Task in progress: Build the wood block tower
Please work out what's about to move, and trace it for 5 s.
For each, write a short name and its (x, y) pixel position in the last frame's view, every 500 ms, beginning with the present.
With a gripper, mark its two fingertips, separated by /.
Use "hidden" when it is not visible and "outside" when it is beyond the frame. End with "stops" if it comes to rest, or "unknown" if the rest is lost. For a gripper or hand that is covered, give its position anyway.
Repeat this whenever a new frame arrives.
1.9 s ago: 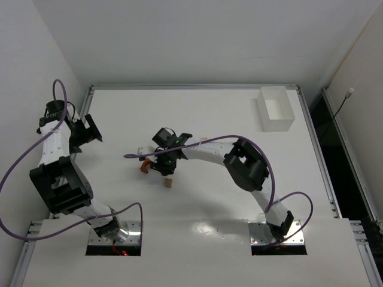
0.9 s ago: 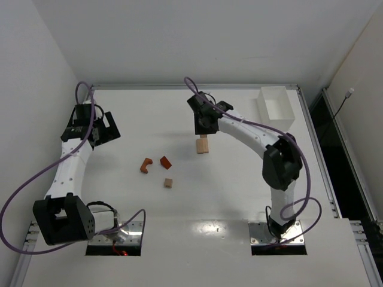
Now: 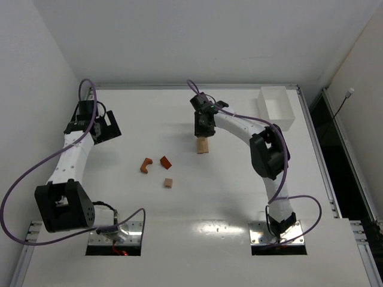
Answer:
robot's right gripper: (199, 136)/(203, 136) (198, 136)/(202, 136) (199, 137)/(204, 137) (201, 138)/(205, 138) (201, 139)/(205, 139) (195, 140)/(209, 140) (194, 145)/(205, 133) (176, 181)/(172, 170) (171, 184)/(171, 174) (168, 186)/(169, 174) (167, 187)/(168, 176)

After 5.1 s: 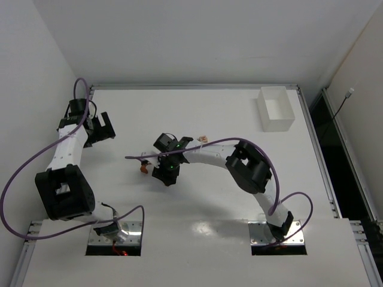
robot's left gripper: (94, 145)/(113, 137) (95, 143)/(114, 135) (108, 144)/(127, 138) (113, 141)/(131, 135) (113, 140)/(132, 134) (115, 139)/(133, 134) (115, 139)/(134, 134) (124, 155)/(133, 153) (138, 160)/(148, 159) (140, 169)/(149, 168) (141, 165)/(148, 164)
robot's right gripper: (167, 185)/(168, 178) (171, 183)/(171, 179) (204, 135)/(209, 134) (201, 147)/(206, 147) (199, 147)/(203, 146) (200, 146)/(204, 146) (197, 146)/(208, 146) (198, 130)/(209, 126) (216, 130)/(227, 125) (219, 127)/(231, 123) (219, 128)/(230, 124)

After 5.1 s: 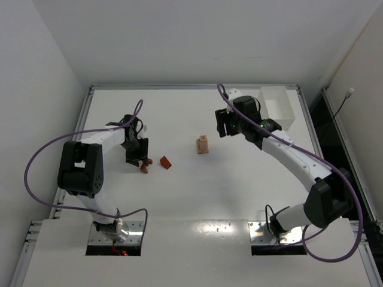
red-brown arch block: (146, 166) (144, 165) (144, 164) (144, 164) (144, 164) (144, 164) (143, 162) (142, 161) hidden (188, 177) (197, 178)
robot's left gripper: (142, 166)/(148, 165) (144, 167)/(145, 167) (141, 165)/(146, 165) (143, 158)/(148, 158) (143, 161)/(148, 161) (142, 163)/(146, 163) (143, 164)/(144, 164) (152, 144)/(153, 144) (176, 165)/(176, 165) (186, 178)/(186, 178) (200, 178)/(200, 178)
robot's right gripper: (218, 128)/(229, 124) (216, 127)/(228, 123) (215, 128)/(226, 124) (214, 128)/(225, 124) (214, 128)/(225, 124) (214, 128)/(225, 124) (214, 130)/(225, 125) (215, 129)/(226, 125) (250, 121)/(263, 120) (260, 126)/(274, 127) (257, 128)/(271, 129)

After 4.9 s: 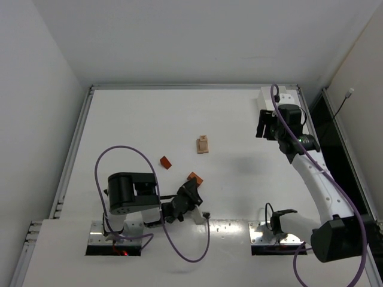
red-brown arch block: (195, 179) (207, 171) (211, 168) (211, 170) stops
robot's left gripper: (196, 180)/(196, 180) (208, 171)/(208, 172) (212, 168)/(212, 168) (212, 170)/(212, 171) (212, 169)/(212, 172) (209, 168)/(209, 172) (201, 168)/(203, 173) (188, 143)/(196, 150) (133, 111)/(145, 112) (119, 110)/(131, 108) (114, 111)/(125, 109)
robot's right gripper: (258, 128)/(271, 128) (256, 130)/(268, 131) (253, 132)/(266, 132) (252, 130)/(265, 131) (252, 129)/(264, 130) (252, 129)/(264, 130) (246, 130)/(258, 130) (225, 134)/(235, 131) (203, 151)/(209, 146) (209, 165)/(212, 161) (209, 172)/(211, 168)

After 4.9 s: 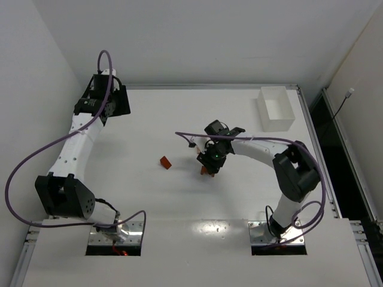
robot's left gripper: (114, 111)/(126, 109) (112, 111)/(124, 109) (114, 112)/(126, 110) (115, 112)/(126, 111) (118, 114)/(129, 113) (119, 114)/(130, 113) (119, 115)/(130, 114) (120, 115)/(131, 113) (118, 116)/(129, 115) (119, 119)/(130, 117) (120, 119)/(131, 118)
robot's right gripper: (209, 173)/(211, 168) (206, 167)/(208, 163) (207, 171)/(209, 167) (207, 172)/(208, 168) (207, 170)/(209, 166) (208, 171)/(209, 167) (210, 170)/(210, 169) (222, 155)/(223, 154) (219, 156)/(219, 155) (212, 166)/(212, 164) (210, 170)/(211, 169)

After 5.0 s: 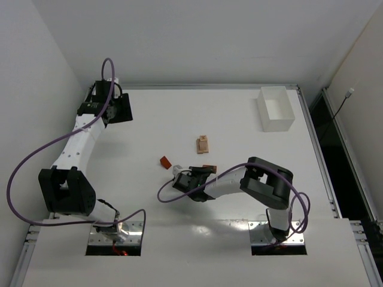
robot's left gripper: (120, 119)/(131, 118) (121, 116)/(132, 115) (120, 115)/(132, 114) (148, 148)/(158, 154) (182, 161)/(186, 173) (208, 159)/(207, 169) (219, 155)/(217, 164) (213, 164)/(211, 171) (212, 164)/(210, 171) (211, 168)/(210, 174) (212, 172)/(211, 173)
robot's right gripper: (210, 170)/(211, 169) (210, 179)/(211, 173) (209, 181)/(210, 176) (220, 144)/(225, 139) (260, 128)/(269, 125) (260, 135)/(268, 136) (257, 135)/(265, 136) (258, 136)/(266, 137) stops

